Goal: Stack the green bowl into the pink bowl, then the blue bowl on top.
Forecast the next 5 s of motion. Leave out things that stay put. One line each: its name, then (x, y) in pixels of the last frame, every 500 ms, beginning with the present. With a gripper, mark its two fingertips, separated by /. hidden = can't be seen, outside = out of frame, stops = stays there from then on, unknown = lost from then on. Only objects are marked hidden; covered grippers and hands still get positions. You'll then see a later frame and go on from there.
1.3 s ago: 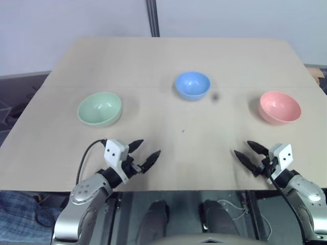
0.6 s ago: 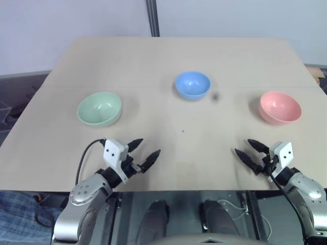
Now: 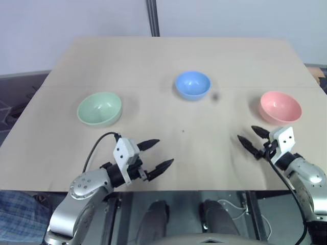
pink bowl: (279, 108) (275, 108) (270, 108) (249, 110) (215, 123) (195, 132) stops
left gripper: (160, 140)/(174, 159) (164, 134)/(176, 155) (167, 128)/(178, 152) (169, 124)/(178, 149) (169, 124)/(178, 149) (168, 125)/(178, 149) (160, 119)/(172, 140) (141, 115)/(157, 130) (123, 117)/(140, 130) (114, 116)/(132, 128) (109, 112)/(128, 124)
right gripper: (251, 126)/(237, 135) (254, 123)/(242, 130) (257, 119)/(247, 125) (247, 119)/(237, 126) (214, 130)/(211, 146) (198, 131)/(198, 156) (201, 106)/(194, 129) (216, 98)/(209, 119) (230, 92)/(223, 115) (233, 86)/(227, 110) (236, 85)/(228, 108)

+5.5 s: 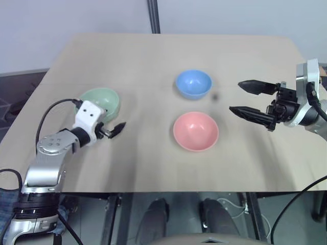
green bowl: (98, 106) (105, 104) (149, 101) (188, 114) (196, 126) (196, 129) stops
blue bowl: (193, 85) (193, 85) (193, 85) (193, 85) (193, 85) (193, 85) (193, 85) (192, 83) (193, 79) (193, 73) (198, 81)
left gripper: (107, 110)/(126, 122) (116, 112)/(126, 118) (154, 116)/(158, 121) (188, 128)/(186, 136) (192, 111)/(191, 125) (168, 89)/(174, 105) (131, 95)/(141, 106) (130, 100)/(139, 110) (129, 103)/(138, 113) (132, 104)/(140, 114) (137, 100)/(145, 112)
right gripper: (238, 84)/(229, 107) (239, 84)/(230, 108) (246, 86)/(236, 108) (252, 87)/(240, 109) (253, 88)/(241, 109) (247, 83)/(234, 104) (225, 76)/(213, 95) (200, 84)/(193, 99) (189, 87)/(185, 95) (187, 84)/(183, 90) (197, 94)/(193, 102)

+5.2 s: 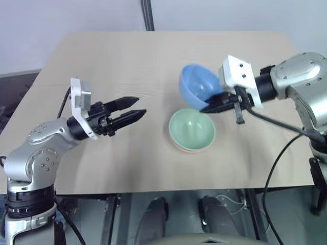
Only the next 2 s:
blue bowl: (202, 88) (192, 131) (196, 128) stops
left gripper: (139, 98)/(147, 110) (149, 101)/(155, 113) (142, 105)/(150, 114) (137, 106)/(146, 117) (137, 110)/(146, 120)
right gripper: (204, 102)/(199, 111) (184, 126)/(186, 140) (231, 100)/(229, 110) (260, 108)/(258, 117) (262, 111)/(259, 120)

